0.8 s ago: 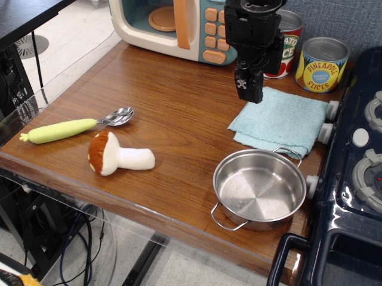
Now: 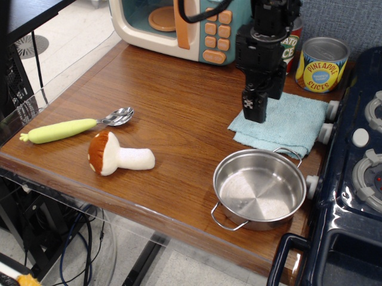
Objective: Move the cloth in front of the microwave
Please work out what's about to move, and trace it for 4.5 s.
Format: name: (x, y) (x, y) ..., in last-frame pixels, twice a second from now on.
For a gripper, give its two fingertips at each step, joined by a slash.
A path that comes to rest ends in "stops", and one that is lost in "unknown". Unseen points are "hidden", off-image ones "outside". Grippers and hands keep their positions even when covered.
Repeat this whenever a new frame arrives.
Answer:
light blue cloth: (279, 122) (279, 122) (279, 121) (279, 120) (245, 106) (204, 93) (165, 83) (143, 78) (133, 78) (124, 81)
black robot gripper: (255, 120)/(275, 98) (267, 127)/(288, 106) (275, 132)/(296, 110) (276, 132)/(295, 111) (243, 116)/(256, 95) (203, 101)/(210, 82) (166, 91)/(168, 72) (145, 85)/(145, 67) (135, 85)/(133, 68) (125, 83)/(123, 65)

